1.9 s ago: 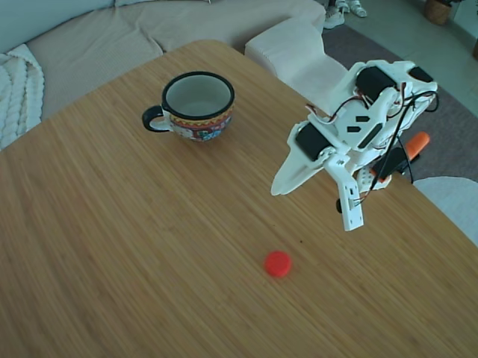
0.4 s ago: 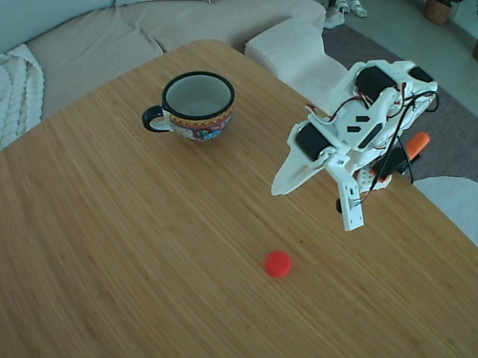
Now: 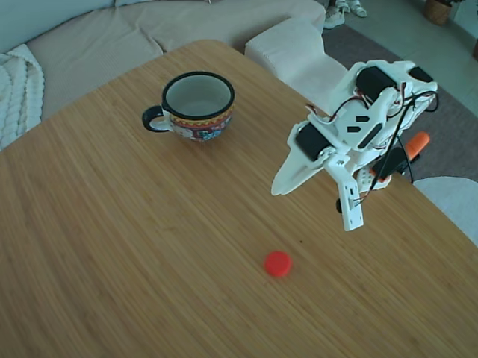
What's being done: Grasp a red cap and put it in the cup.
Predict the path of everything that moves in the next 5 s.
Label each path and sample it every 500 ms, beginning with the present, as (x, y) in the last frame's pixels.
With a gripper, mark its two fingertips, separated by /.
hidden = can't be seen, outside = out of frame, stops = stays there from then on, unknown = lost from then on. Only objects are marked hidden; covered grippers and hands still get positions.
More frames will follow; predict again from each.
gripper: (277, 195)/(274, 195) (277, 194)/(274, 194) (264, 179)/(261, 177) (241, 198)/(237, 196) (268, 229)/(264, 230) (295, 240)/(291, 243) (297, 246)/(293, 251) (291, 257)/(287, 262) (284, 263)/(280, 268) (279, 254)/(275, 258) (278, 245)/(274, 249)

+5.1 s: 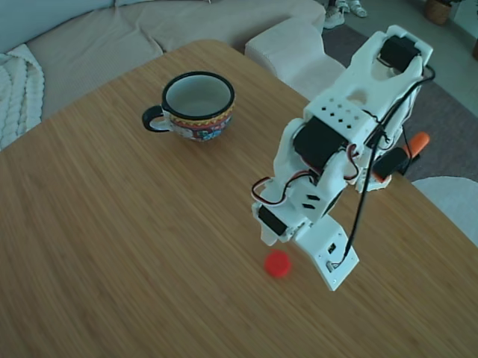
gripper: (277, 241)/(272, 245) (279, 247)/(275, 251) (274, 257)/(270, 261) (274, 256)/(237, 291) (284, 262)/(249, 302) (291, 258)/(258, 297) (291, 249)/(256, 286) (289, 249)/(255, 285) (290, 248)/(256, 284) stops

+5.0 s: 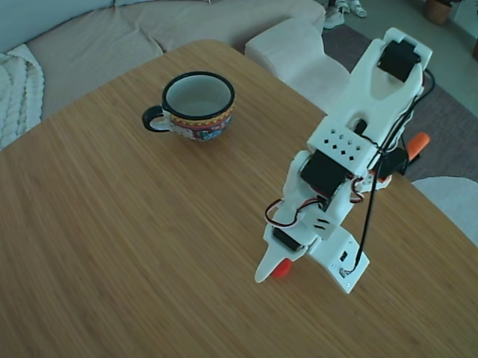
red bottle cap: (278, 264) (283, 259) (286, 252) (276, 223) (261, 179) (246, 134) (232, 101) (214, 94) (194, 88) hidden hidden
gripper: (292, 246)/(258, 282) (291, 247)/(269, 272) (287, 248)/(275, 259) (285, 247)/(274, 259) (273, 226)/(259, 235) (248, 146)/(230, 144) (236, 105)/(220, 98) (215, 99)/(200, 92) (192, 88)/(176, 80) (194, 75)/(179, 67) (193, 86)/(178, 79)

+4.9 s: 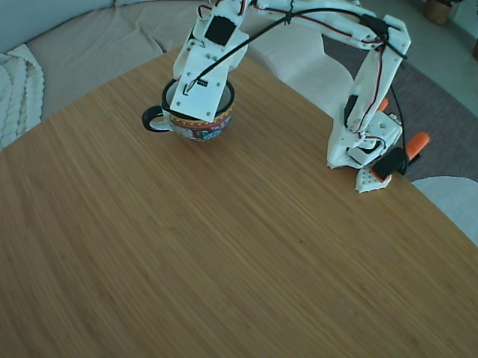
gripper: (191, 84)/(176, 78) (205, 98)/(190, 92) (205, 99)/(189, 94) (205, 99)/(170, 87) (196, 99)/(158, 85) (237, 122)/(195, 112) (278, 136)/(246, 125) (295, 151)/(271, 141) (290, 172)/(269, 166) (293, 184)/(274, 180) (292, 186)/(282, 184)

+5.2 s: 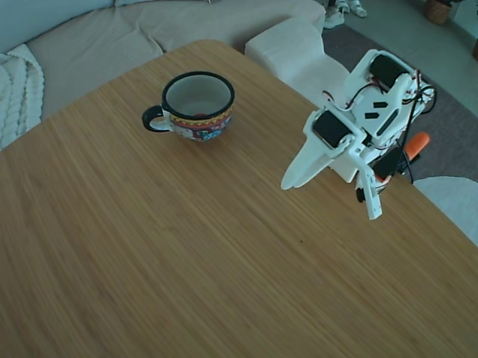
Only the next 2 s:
gripper: (291, 189)/(284, 189) (291, 189)/(290, 189) (288, 202)/(287, 202) (290, 207)/(290, 207) (290, 206)/(290, 206)

